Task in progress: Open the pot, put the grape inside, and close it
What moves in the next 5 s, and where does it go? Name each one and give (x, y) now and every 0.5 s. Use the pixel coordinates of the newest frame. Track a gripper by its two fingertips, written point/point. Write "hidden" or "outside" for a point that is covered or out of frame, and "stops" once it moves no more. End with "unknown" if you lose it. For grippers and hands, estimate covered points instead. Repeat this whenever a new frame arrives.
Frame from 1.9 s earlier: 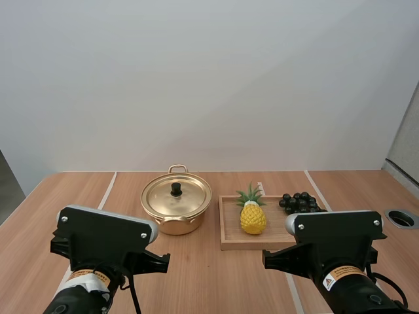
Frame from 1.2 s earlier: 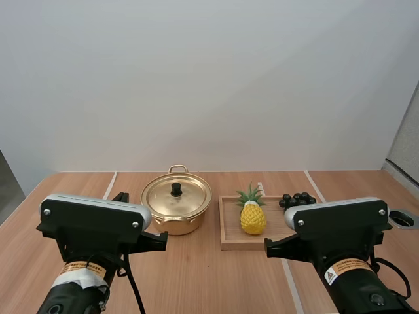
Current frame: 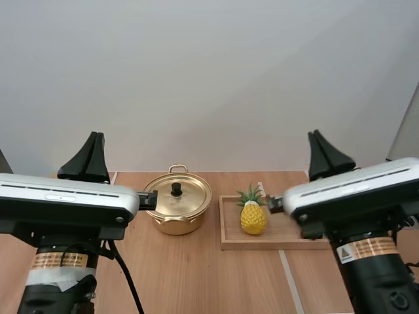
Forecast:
robot's left gripper: (96, 138)/(96, 138) outside outside (129, 53)/(129, 53) (137, 79)/(137, 79) (123, 88)/(156, 91) (120, 88)/(158, 96) (139, 136)/(171, 144) (150, 155)/(178, 163) (156, 166)/(181, 176) (168, 173)/(191, 183)
robot's right gripper: (318, 136)/(318, 136) (344, 14)/(344, 14) (378, 29)/(378, 29) (346, 78)/(346, 78) (334, 124)/(334, 124) (339, 127)/(361, 124) (332, 126)/(379, 120) (324, 128)/(370, 125) stops

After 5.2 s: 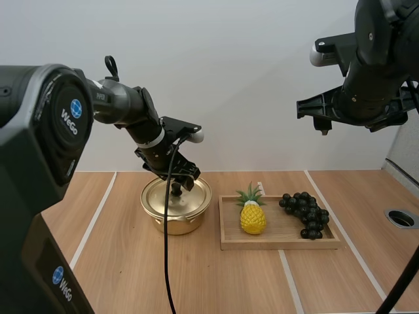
gold pot lid with black knob: (176, 195) (176, 195) (177, 194) (175, 159) (156, 94) (126, 18) hidden hidden hidden hidden hidden
robot's left gripper: (169, 177)/(191, 187) (169, 181)/(192, 191) (176, 184)/(185, 187) (175, 155)/(184, 158) (161, 72)/(174, 76) outside outside outside stops
robot's right gripper: (323, 128)/(370, 125) (323, 128)/(370, 125) (323, 128)/(370, 125) (323, 128)/(370, 125) (323, 128)/(370, 125) (316, 122)/(361, 120) (307, 121)/(349, 119) (297, 146)/(333, 144) (289, 176)/(322, 174) (299, 198)/(332, 196) (294, 213)/(326, 213)

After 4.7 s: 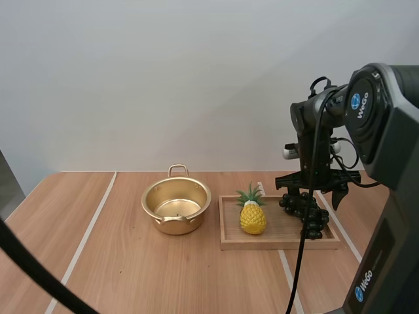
bunch of dark grapes: (306, 213) (308, 214) (309, 215) (307, 210) (309, 181) (311, 127) (272, 98) (226, 103) (197, 123) (165, 155) (164, 182)
robot's right gripper: (301, 208)/(334, 207) (293, 212)/(324, 212) (292, 218)/(322, 215) (302, 220)/(318, 218) (306, 179)/(321, 177) (316, 118)/(333, 115) (266, 93)/(280, 91) (231, 107)/(242, 104) (199, 119)/(208, 114) (163, 163)/(170, 156) (162, 178)/(169, 171)

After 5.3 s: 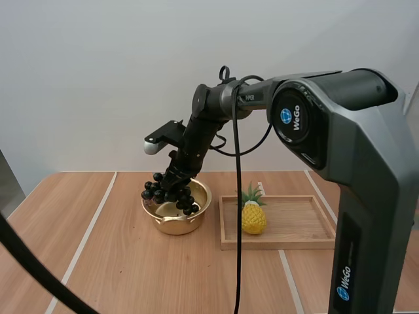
gold pot lid with black knob: hidden hidden hidden hidden hidden hidden hidden hidden hidden (103, 5) (120, 45)
bunch of dark grapes: (172, 194) (178, 203) stops
robot's left gripper: outside outside outside outside outside outside outside outside outside outside (115, 37)/(131, 42)
robot's right gripper: (171, 193)/(179, 186) (184, 207)/(191, 200) (185, 209)/(191, 202) (184, 210)/(191, 204) (177, 205)/(195, 191) (176, 194)/(194, 179) (171, 143)/(193, 128) (270, 57)/(303, 47) outside outside (305, 9)/(352, 8)

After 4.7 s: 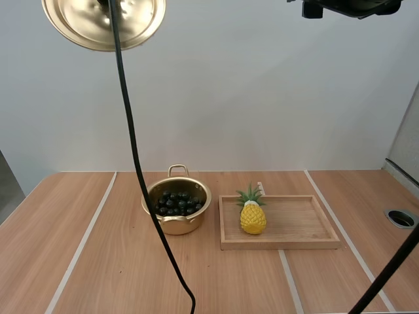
gold pot lid with black knob: (103, 5) (132, 72) (156, 125) (169, 156) (172, 175) (175, 187) (175, 188) (175, 189) (176, 192) (177, 194) (177, 195)
robot's left gripper: outside (131, 65)/(145, 69) (152, 112)/(164, 115) (169, 144)/(179, 147) (170, 164)/(180, 167) (175, 177)/(184, 179) (175, 176)/(184, 179) (175, 178)/(184, 181) (175, 178)/(184, 181) (176, 185)/(185, 188) (176, 185)/(185, 188)
robot's right gripper: (305, 7)/(353, 5) (305, 9)/(352, 8) (304, 14)/(351, 13) stops

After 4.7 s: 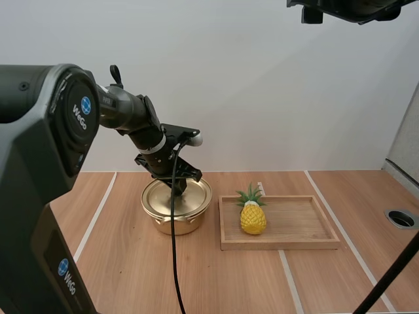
robot's left gripper: (176, 185)/(185, 188) (176, 185)/(185, 188) (169, 186)/(191, 192) (168, 179)/(193, 185) (149, 145)/(176, 153) (142, 34)/(149, 36) outside outside (88, 78)/(89, 78) (67, 82)/(68, 82) (75, 102)/(76, 102)
robot's right gripper: (304, 14)/(352, 12) (304, 14)/(352, 12) (304, 15)/(352, 14) (304, 16)/(351, 15) (303, 22)/(350, 19) (307, 22)/(346, 19) (325, 19)/(325, 19) (314, 40)/(314, 40) (295, 111)/(295, 111) (303, 132)/(303, 132) (299, 144)/(299, 144)

